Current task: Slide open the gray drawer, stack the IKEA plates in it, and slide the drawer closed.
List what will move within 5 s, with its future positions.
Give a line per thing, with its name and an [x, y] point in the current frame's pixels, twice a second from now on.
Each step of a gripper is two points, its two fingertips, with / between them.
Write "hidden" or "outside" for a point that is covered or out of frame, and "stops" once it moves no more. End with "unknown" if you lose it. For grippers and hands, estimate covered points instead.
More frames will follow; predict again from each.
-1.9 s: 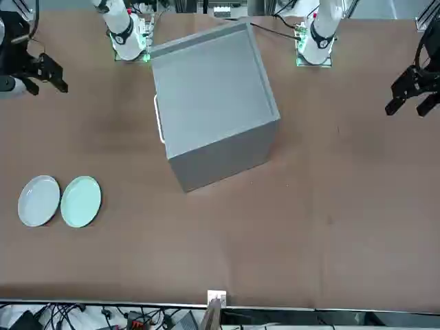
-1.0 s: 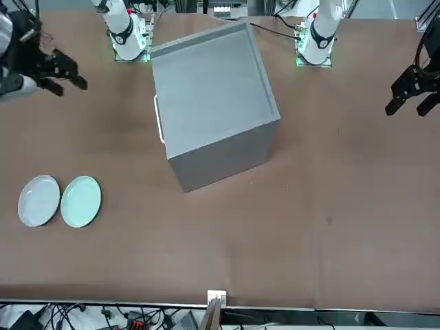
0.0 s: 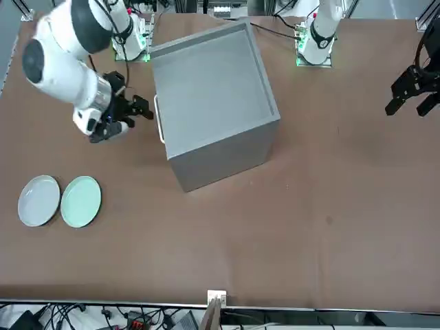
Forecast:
gray drawer with white handle: [192, 114] [192, 114] [192, 114] [192, 114] [191, 114] [180, 118] [161, 124] [149, 128] [144, 130] [139, 131] [139, 131]
left gripper: [152, 116]/[133, 125] [159, 116]/[142, 127] [160, 116]/[146, 128] [161, 116]/[148, 130] [161, 117]/[148, 132] [148, 120]/[137, 138] [127, 125]/[119, 145] [108, 130]/[100, 149] [89, 137]/[77, 153] [69, 144]/[55, 158] [66, 162]/[53, 170]

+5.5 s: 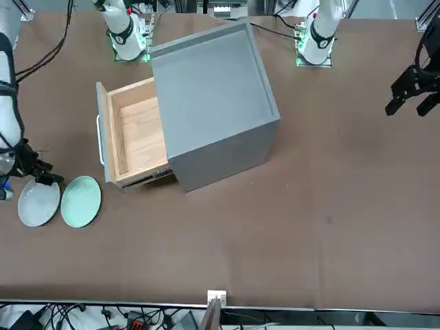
mint green plate: [81, 201] [81, 201] [81, 201] [81, 201] [81, 201] [77, 197] [59, 181] [37, 157] [80, 123] [114, 109] [137, 116]
left gripper: [63, 180]/[52, 182] [71, 181]/[62, 183] [76, 184]/[67, 185] [76, 184]/[71, 186] [76, 185]/[73, 187] [68, 182]/[66, 184] [47, 167]/[45, 169] [24, 143]/[23, 146] [62, 116]/[61, 120] [96, 107]/[95, 110] [119, 113]/[118, 116]

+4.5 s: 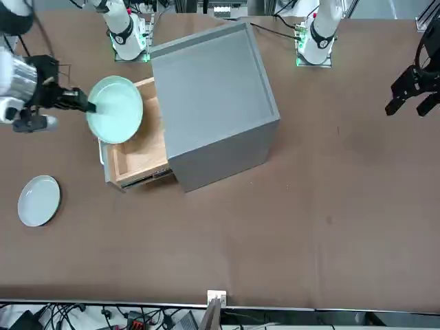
mint green plate: [114, 109] [137, 116] [143, 127] stops
left gripper: [96, 107]/[95, 110] [119, 113]/[118, 116] [125, 117]/[124, 120] [94, 129]/[93, 132] [62, 141]/[61, 144] [32, 155]/[31, 158] [30, 174]/[27, 177] [33, 179]/[29, 181] [35, 181]/[30, 184] stops

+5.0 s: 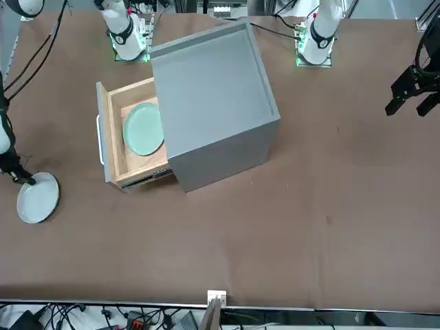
pale blue-gray plate: [38, 198] [38, 198] [32, 190] [26, 161] [54, 124] [95, 102] [118, 105] [136, 112] [141, 120] [143, 126] [144, 128]
left gripper: [36, 181]/[33, 184] [33, 182]/[30, 185] [22, 175]/[20, 178] [13, 151]/[11, 155] [36, 121]/[34, 124] [74, 102]/[74, 105] [98, 103]/[98, 107] [118, 106]/[118, 111] [123, 109]/[123, 114] [119, 104]/[119, 114] [112, 113]/[111, 122]

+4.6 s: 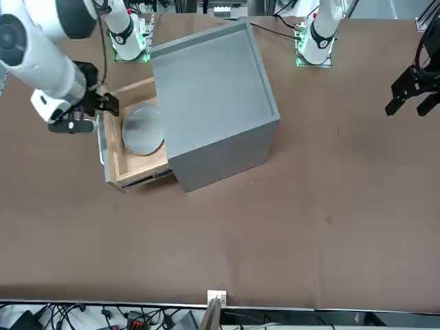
gray drawer with white handle: [139, 131] [139, 131] [139, 131] [139, 131] [150, 128] [163, 124] [179, 118] [191, 115] stops
mint green plate: [144, 129] [144, 129] [144, 129] [144, 129] [155, 125] [163, 122] hidden hidden hidden hidden hidden
pale blue-gray plate: [144, 128] [144, 128] [144, 128] [144, 128] [155, 124] [163, 122] hidden hidden hidden hidden hidden
left gripper: [118, 103]/[118, 114] [110, 116]/[109, 124] [102, 128]/[101, 135] [94, 141]/[92, 145] [111, 138]/[109, 142] [128, 134]/[127, 138] [146, 127]/[145, 131] [159, 122]/[159, 127] [160, 123]/[160, 127] [122, 131]/[120, 135] [98, 124]/[88, 127]

